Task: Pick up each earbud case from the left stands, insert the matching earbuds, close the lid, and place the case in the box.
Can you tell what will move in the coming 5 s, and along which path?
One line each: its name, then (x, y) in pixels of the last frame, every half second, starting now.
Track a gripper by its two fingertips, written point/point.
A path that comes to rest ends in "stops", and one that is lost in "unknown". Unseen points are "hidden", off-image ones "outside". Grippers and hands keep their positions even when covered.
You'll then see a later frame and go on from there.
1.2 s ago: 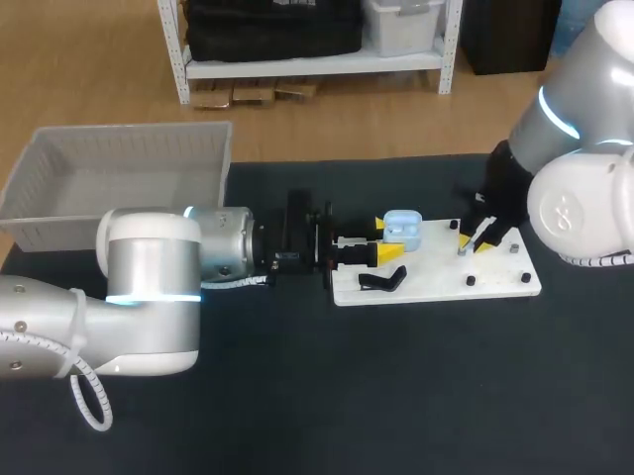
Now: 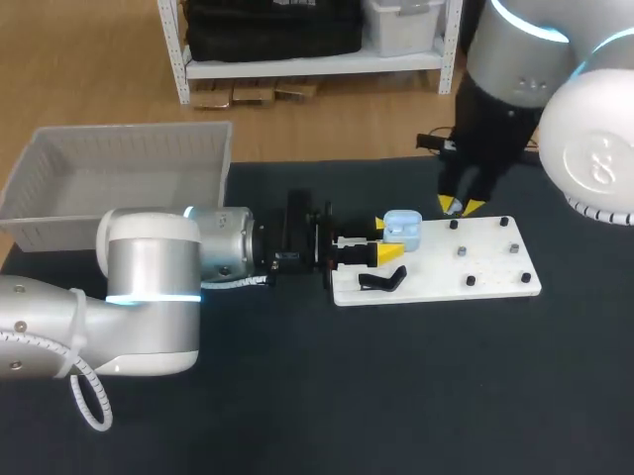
light blue earbud: (454, 207) (433, 206) (412, 207) (395, 217) (398, 222) (399, 222) (400, 222) (398, 222) (397, 223) (397, 225) (396, 229)
robot's right gripper: (452, 210)/(465, 212) (430, 211)/(442, 213) (405, 210)/(418, 209) (391, 219)/(403, 218) (395, 226)/(406, 224) (395, 226)/(407, 224) (396, 225)/(407, 224) (393, 225)/(404, 224) (393, 227)/(404, 226) (393, 230)/(404, 228) (387, 229)/(408, 226)

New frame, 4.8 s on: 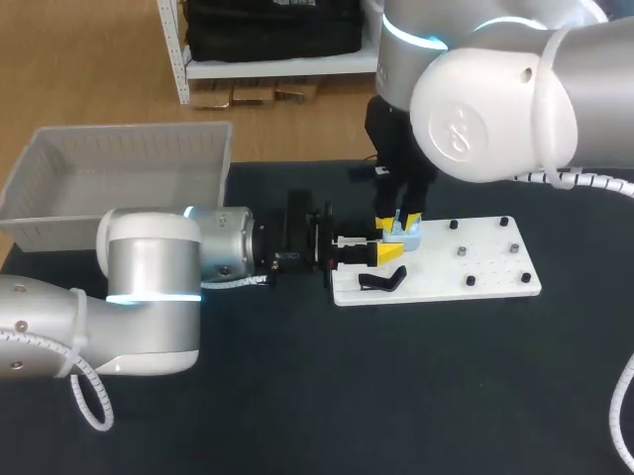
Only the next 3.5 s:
light blue earbud case: (401, 232) (402, 232) (403, 232) (403, 233) (401, 234) (372, 214) (271, 163) (198, 140)
robot's left gripper: (401, 233)/(402, 245) (401, 233)/(402, 246) (401, 233)/(402, 246) (401, 233)/(402, 246) (401, 233)/(402, 246) (376, 213)/(377, 226) (263, 150)/(266, 163) (180, 140)/(187, 151)
robot's right gripper: (392, 231)/(403, 229) (377, 213)/(425, 206) (406, 200)/(471, 200) (409, 215)/(473, 215) (410, 215)/(474, 216) (423, 186)/(488, 189) (428, 191)/(494, 194) (429, 191)/(495, 194)

